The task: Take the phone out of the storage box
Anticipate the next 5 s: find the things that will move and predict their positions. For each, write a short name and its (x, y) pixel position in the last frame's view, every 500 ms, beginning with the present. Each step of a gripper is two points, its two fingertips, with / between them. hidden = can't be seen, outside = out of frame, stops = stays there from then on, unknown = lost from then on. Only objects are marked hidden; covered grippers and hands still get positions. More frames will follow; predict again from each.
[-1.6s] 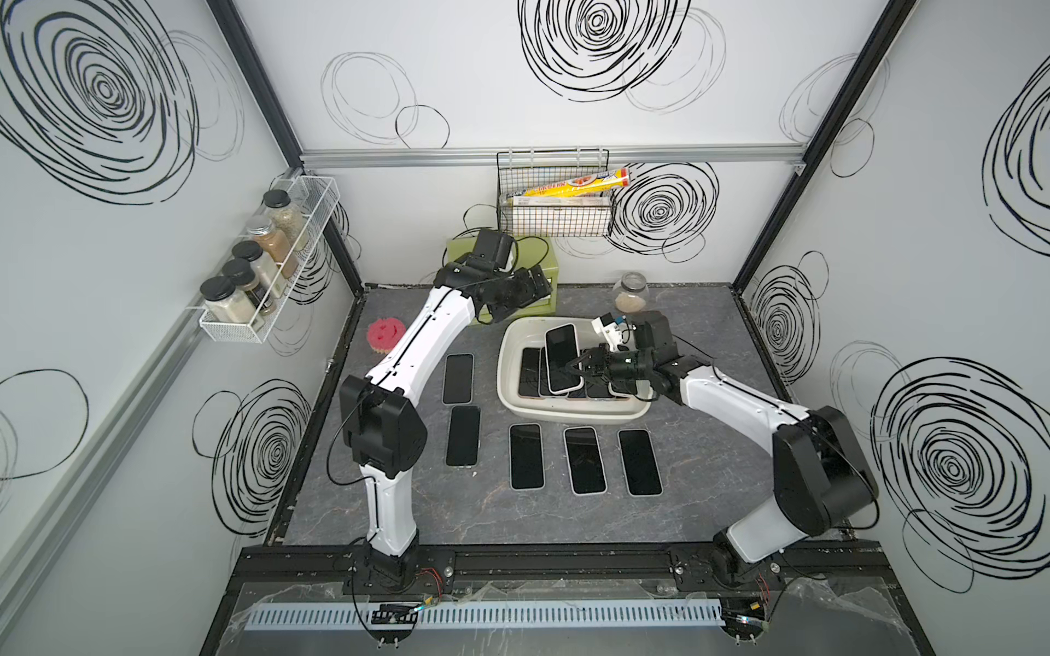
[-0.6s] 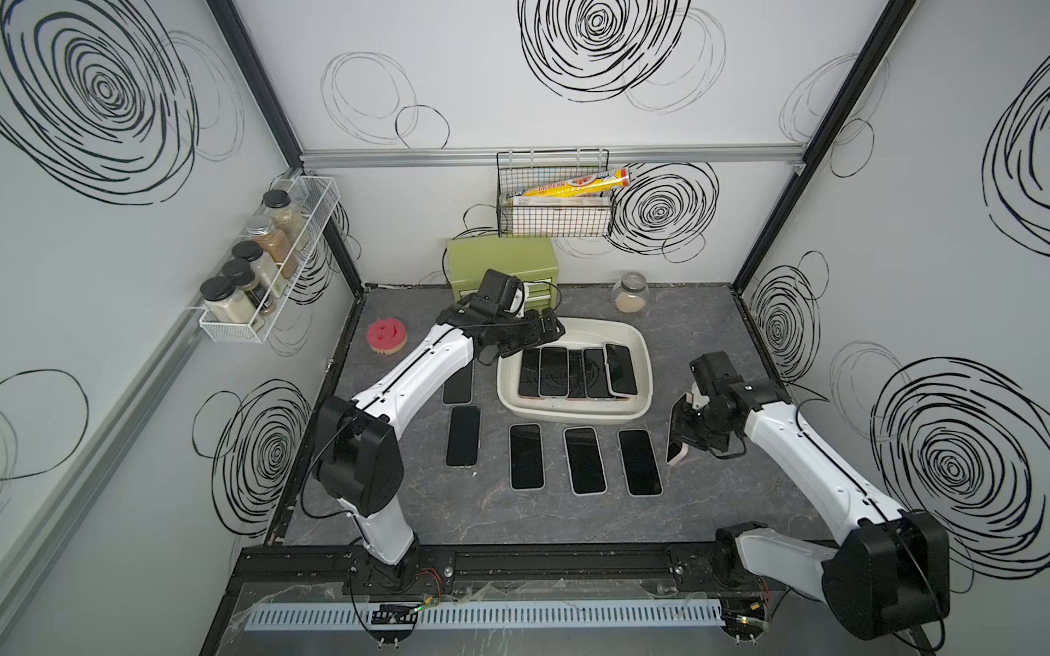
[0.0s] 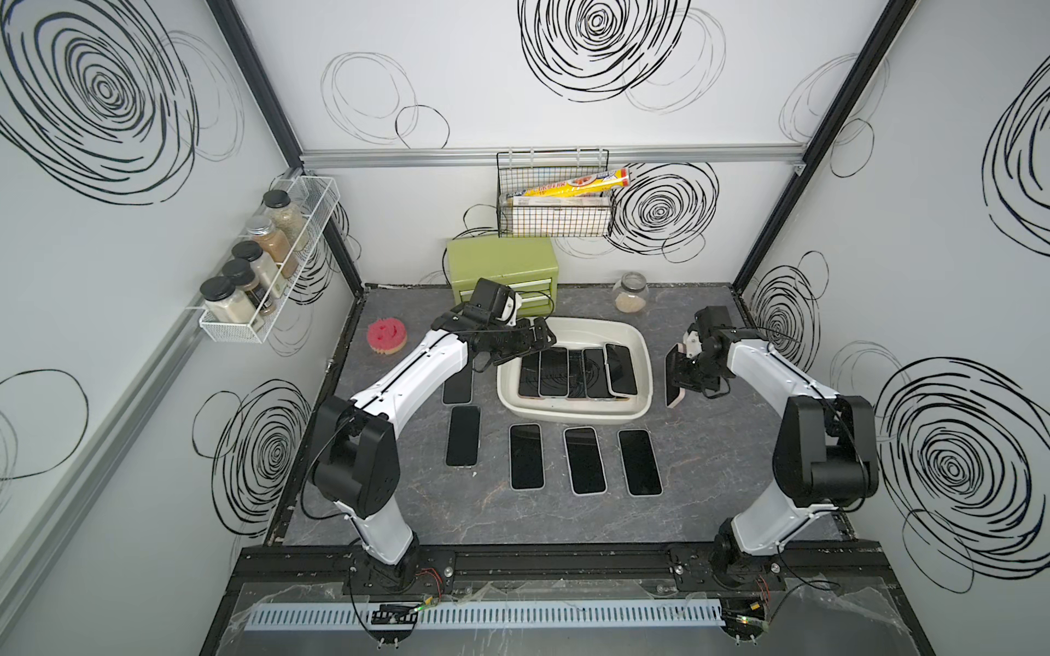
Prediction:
robot's left gripper: (521, 352)/(555, 340) (515, 351)/(550, 340) (514, 351)/(549, 340) (513, 355)/(548, 345) (511, 357)/(546, 347) (508, 360)/(544, 350) (518, 358)/(557, 354) (528, 355)/(567, 357) (537, 358)/(574, 361) stops
robot's right gripper: (674, 382)/(678, 384) (672, 376)/(676, 378) (670, 375)/(673, 376) (664, 371)/(669, 374) (654, 356)/(668, 364) (671, 351)/(690, 360) (700, 365)/(725, 373) (672, 337)/(700, 344) (650, 337)/(678, 343) (650, 334)/(677, 340) (648, 343)/(674, 347)

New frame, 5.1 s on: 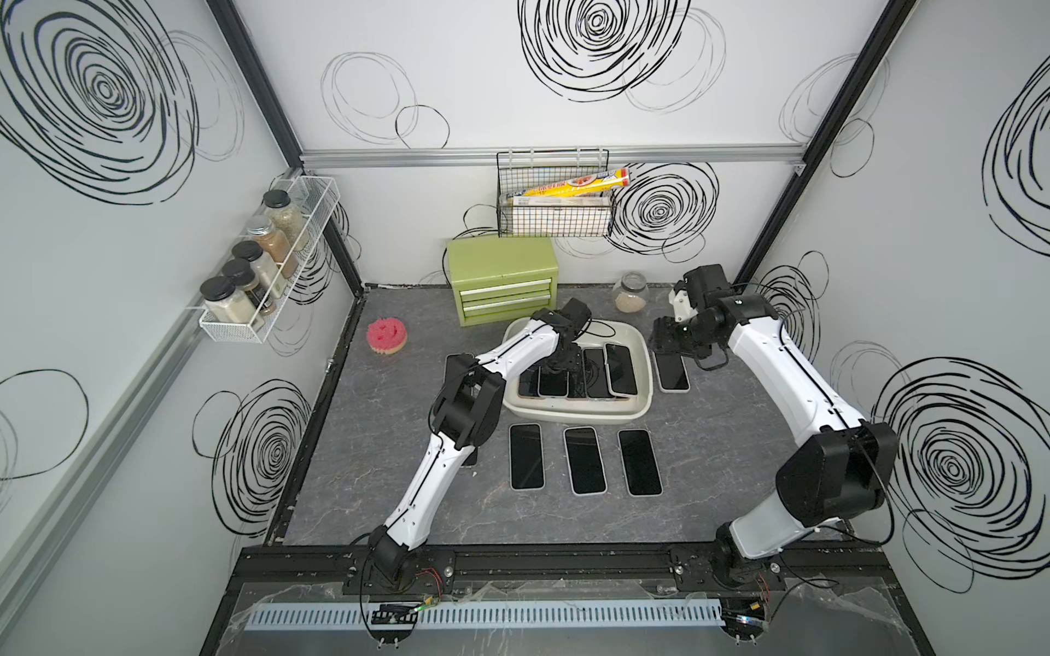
black phone with pale edge: (553, 372) (550, 360) (551, 350) (556, 350) (557, 352) (577, 349) (609, 342) (642, 336) (671, 342) (698, 356) (705, 359)
robot's left gripper: (541, 364)/(570, 367) (537, 360)/(566, 361) (538, 341)/(568, 338) (545, 340)/(576, 335) (544, 345)/(574, 340) (545, 346)/(575, 340) (541, 351)/(574, 340) (531, 325)/(564, 308) (525, 335)/(558, 320) (518, 367)/(552, 355) (518, 372)/(552, 361)
robot's right gripper: (648, 344)/(673, 349) (624, 365)/(645, 372) (596, 368)/(611, 375) (576, 367)/(591, 373) (561, 357)/(575, 364) (558, 356)/(564, 360) (558, 359)/(560, 360) (606, 350)/(608, 351) (689, 333)/(693, 333) (705, 359)/(709, 360) (705, 366)/(709, 366)

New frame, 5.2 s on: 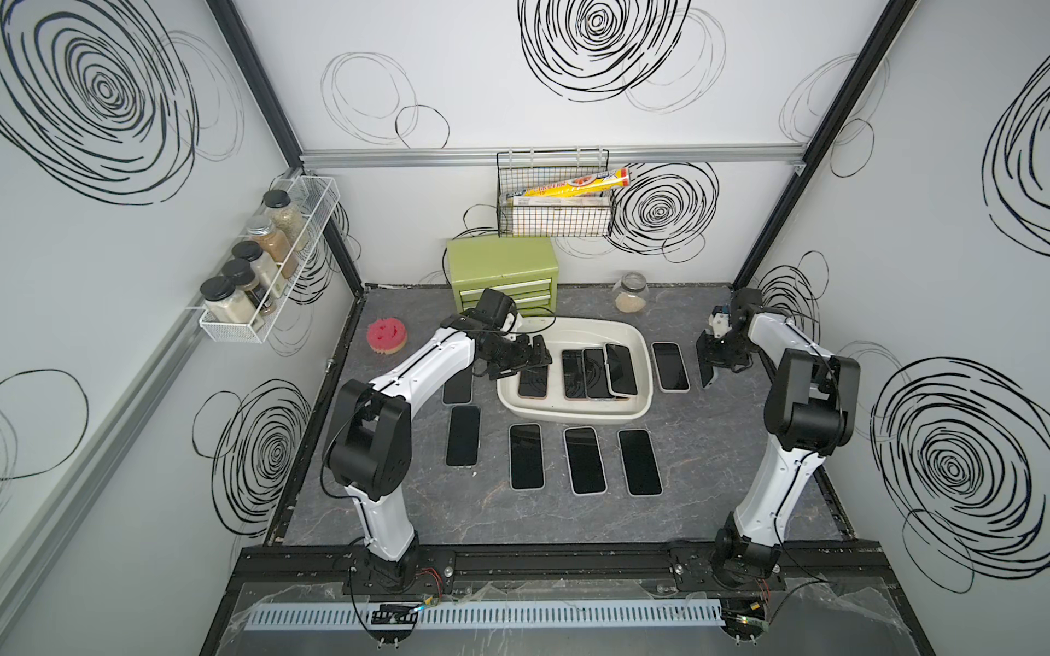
robot's left gripper: (518, 372)/(552, 362) (520, 376)/(555, 367) (519, 376)/(555, 369) (516, 380)/(552, 373) (512, 391)/(548, 385) (511, 393)/(547, 387) (510, 387)/(547, 381) (511, 383)/(548, 376) (528, 358)/(565, 353) (521, 346)/(559, 350) (521, 359)/(557, 363)
robot's right gripper: (704, 362)/(708, 363) (705, 362)/(709, 363) (704, 368)/(715, 371) (706, 361)/(723, 366) (705, 357)/(728, 364) (708, 349)/(732, 357) (703, 347)/(727, 354) (683, 347)/(707, 352) (691, 330)/(720, 334) (660, 342)/(689, 346) (647, 343)/(675, 347)

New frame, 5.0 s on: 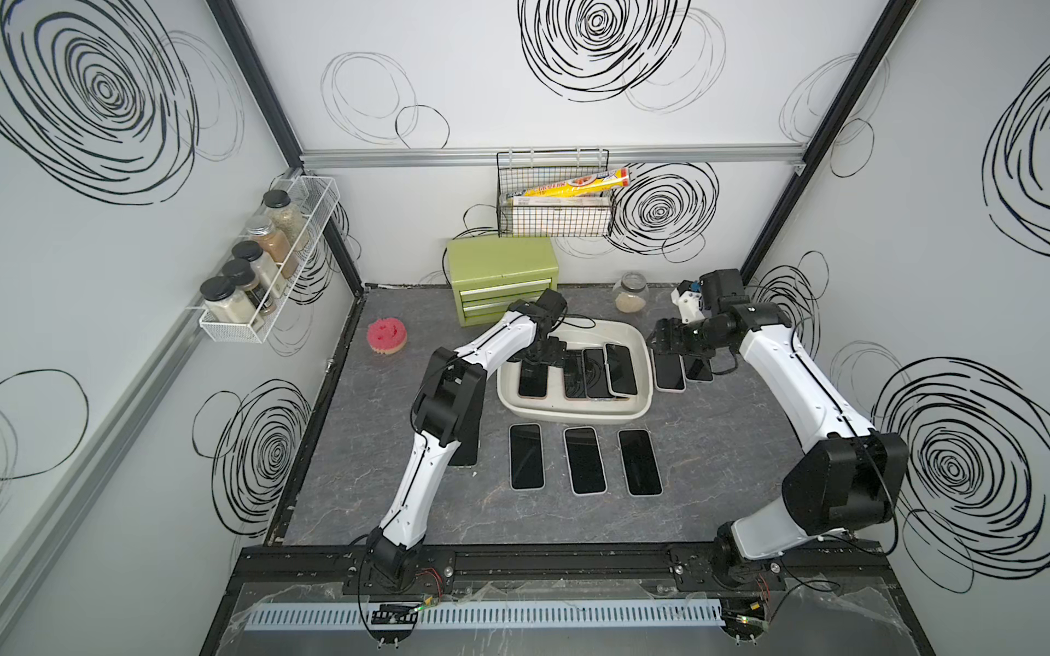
phone with pink case: (533, 372) (533, 372) (534, 373) (537, 364) (539, 361) (540, 363) (547, 366) (576, 374) (605, 382) (671, 415) (677, 430)
robot's left gripper: (521, 359)/(557, 363) (521, 364)/(555, 369) (525, 364)/(553, 368) (525, 356)/(554, 358) (524, 349)/(554, 346) (530, 348)/(560, 343) (530, 354)/(559, 347) (527, 347)/(561, 334) (523, 330)/(556, 315) (519, 337)/(552, 323) (516, 348)/(547, 334)
robot's right gripper: (647, 343)/(675, 347) (644, 350)/(670, 354) (635, 366)/(661, 369) (599, 393)/(619, 399) (565, 374)/(581, 380) (544, 369)/(558, 375) (540, 364)/(545, 368) (550, 379)/(552, 380) (597, 386)/(600, 387) (665, 422)/(670, 423) (675, 437)/(679, 438)

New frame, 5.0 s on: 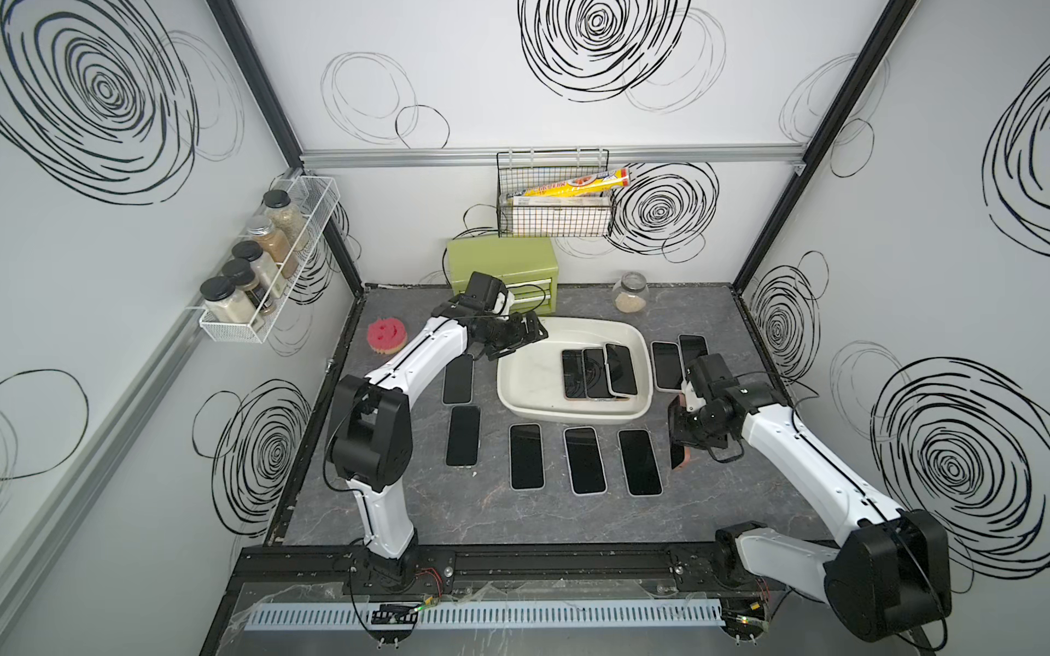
phone with pink case: (678, 431) (678, 431) (674, 433) (676, 433) (678, 433) (679, 434) (680, 435) (682, 436) (687, 436) (693, 438) (696, 443)
robot's left gripper: (516, 349)/(547, 335) (517, 356)/(548, 343) (518, 357)/(549, 343) (518, 358)/(548, 344) (517, 359)/(547, 346) (516, 363)/(546, 349) (515, 363)/(546, 350) (512, 369)/(543, 357) (510, 377)/(541, 365) stops
robot's right gripper: (675, 437)/(679, 438) (674, 437)/(679, 438) (671, 439)/(676, 439) (669, 437)/(674, 438) (665, 442)/(685, 445) (666, 445)/(688, 449) (668, 445)/(699, 452) (668, 445)/(706, 455) (672, 444)/(711, 457) stops

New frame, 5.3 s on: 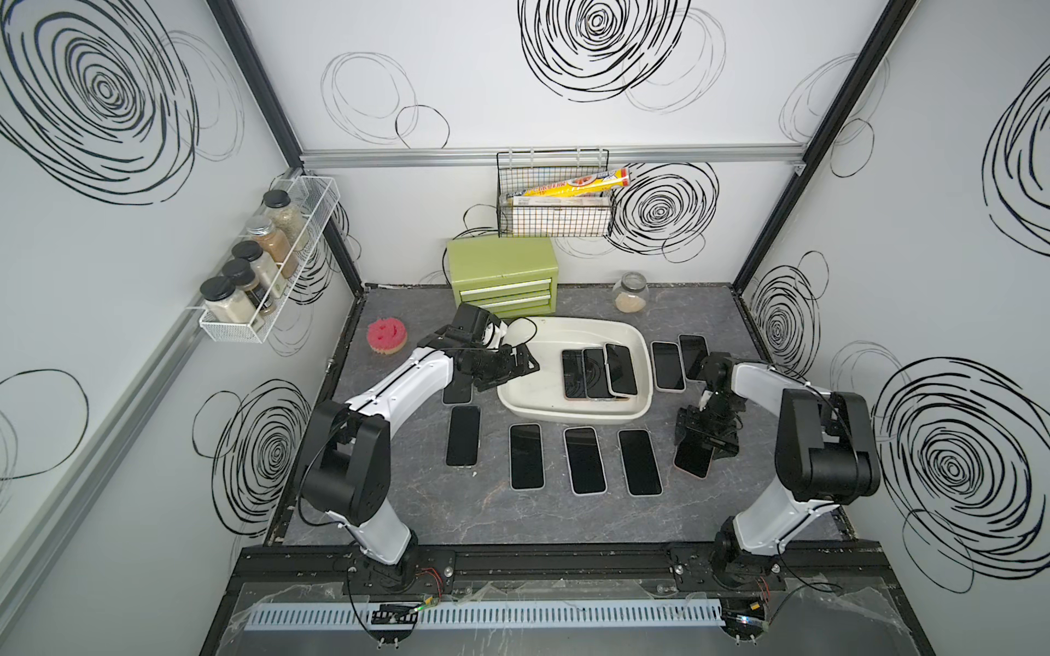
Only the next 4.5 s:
phone with pink case: (697, 446) (683, 441) stops
robot's left gripper: (507, 380)/(539, 368) (503, 385)/(535, 373) (501, 386)/(534, 375) (538, 351)/(573, 346) (520, 363)/(556, 354) (500, 374)/(536, 363) (494, 375)/(529, 364) stops
robot's right gripper: (676, 447)/(712, 460) (664, 446)/(697, 448) (655, 449)/(694, 450) (658, 376)/(702, 377) (602, 354)/(640, 358) (599, 366)/(636, 369) (599, 367)/(635, 369) (601, 367)/(637, 369) (600, 366)/(636, 370) (595, 365)/(628, 370)

